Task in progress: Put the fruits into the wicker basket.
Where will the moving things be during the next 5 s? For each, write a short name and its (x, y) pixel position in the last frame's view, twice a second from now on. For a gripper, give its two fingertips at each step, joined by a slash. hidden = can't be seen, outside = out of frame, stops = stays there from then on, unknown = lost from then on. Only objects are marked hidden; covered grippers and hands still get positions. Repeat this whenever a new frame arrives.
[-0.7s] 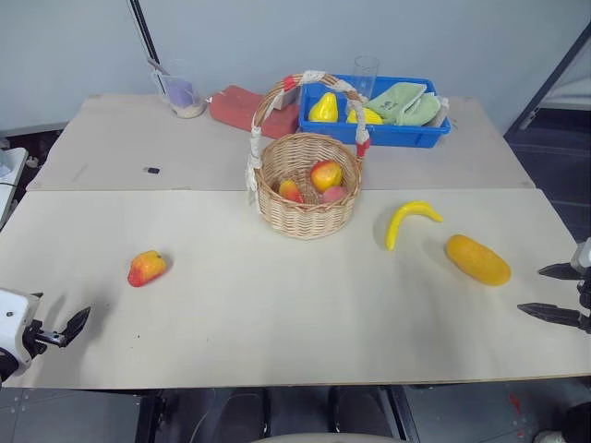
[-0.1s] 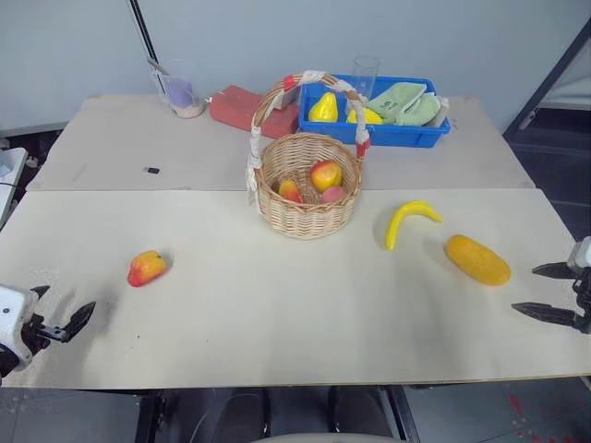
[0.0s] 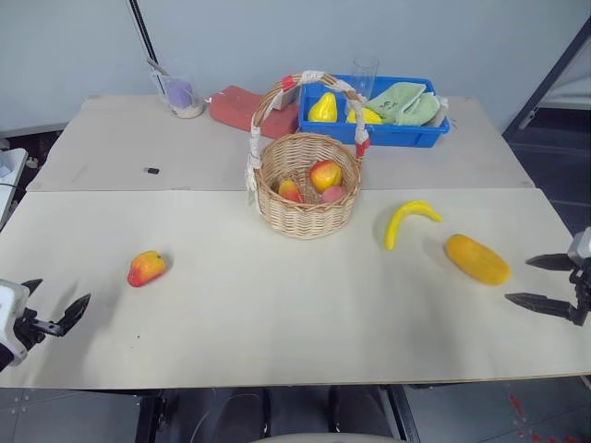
red-yellow wax apple: (147, 268) (147, 268) (147, 268) (191, 227) (267, 167) (311, 189) (318, 199) (317, 199) (316, 199) (314, 199) (310, 197)
orange papaya: (478, 259) (478, 259) (478, 259) (485, 262) (486, 262) (487, 263) (485, 262) (477, 265) (409, 227) (313, 167) (297, 177)
small red-orange mango: (291, 193) (291, 193) (291, 193) (297, 192) (297, 191) (291, 189) (288, 188) (285, 188) (284, 188) (283, 188) (277, 187)
left gripper: (42, 280)/(91, 293) (88, 266)/(129, 281) (134, 252)/(167, 269) (184, 213)/(211, 232) (266, 153)/(286, 177) (309, 139)/(331, 178) (316, 187)/(325, 238) (312, 220)/(313, 276) (280, 206)/(289, 258) (243, 192)/(262, 238) (248, 194)/(267, 241)
right gripper: (525, 262)/(504, 295) (445, 240)/(437, 286) (365, 219)/(369, 277) (376, 207)/(373, 264) (396, 185)/(380, 236) (430, 178)/(402, 223) (465, 219)/(438, 253) (481, 253)/(459, 279) (416, 217)/(397, 243) (331, 154)/(307, 183) (348, 161)/(320, 194)

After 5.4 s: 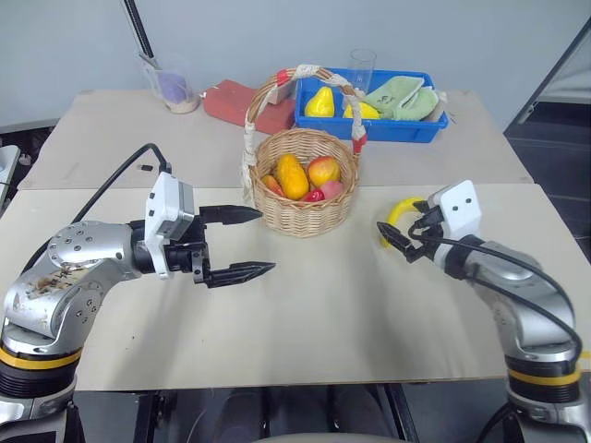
red-yellow wax apple: (309, 197) (311, 197) (312, 198) (313, 198) (312, 197) (310, 195) (309, 195) (325, 192) (356, 185) (387, 178) (397, 175)
orange papaya: (292, 176) (295, 177) (295, 178) (296, 179) (295, 177) (294, 175) (293, 175) (312, 173) (349, 166) (386, 159) (398, 156)
yellow banana: (403, 215) (406, 215) (371, 194) (331, 182) (302, 167) (287, 180) (287, 181) (305, 176) (342, 163) (379, 150) (392, 144)
wicker basket: (304, 162) (307, 162) (307, 163) (308, 164) (307, 163) (304, 162) (303, 162) (322, 160) (360, 152) (398, 145) (410, 141)
round red-yellow apple: (323, 172) (326, 172) (327, 172) (328, 173) (327, 172) (324, 172) (323, 172) (342, 171) (379, 170) (416, 169) (428, 167)
pink peach: (331, 191) (334, 191) (335, 192) (336, 192) (335, 192) (333, 191) (331, 191) (348, 190) (379, 187) (410, 184) (419, 182)
small red-orange mango: (272, 187) (275, 187) (276, 188) (277, 189) (275, 188) (273, 187) (271, 187) (290, 183) (327, 172) (364, 160) (376, 155)
left gripper: (263, 214)/(276, 265) (270, 217)/(281, 269) (264, 212)/(276, 263) (254, 205)/(269, 255) (248, 197)/(266, 246) (250, 191)/(270, 239) (253, 188)/(274, 236) (252, 185)/(272, 232) (241, 185)/(265, 228) (231, 184)/(258, 223) (208, 197)/(235, 233)
right gripper: (412, 203)/(377, 222) (392, 211)/(377, 224) (371, 204)/(360, 217) (347, 195)/(338, 207) (329, 170)/(314, 184) (355, 149)/(327, 174) (382, 139)/(352, 159) (381, 134)/(353, 146) (425, 138)/(392, 153) (468, 141)/(430, 160) (491, 156)/(452, 178)

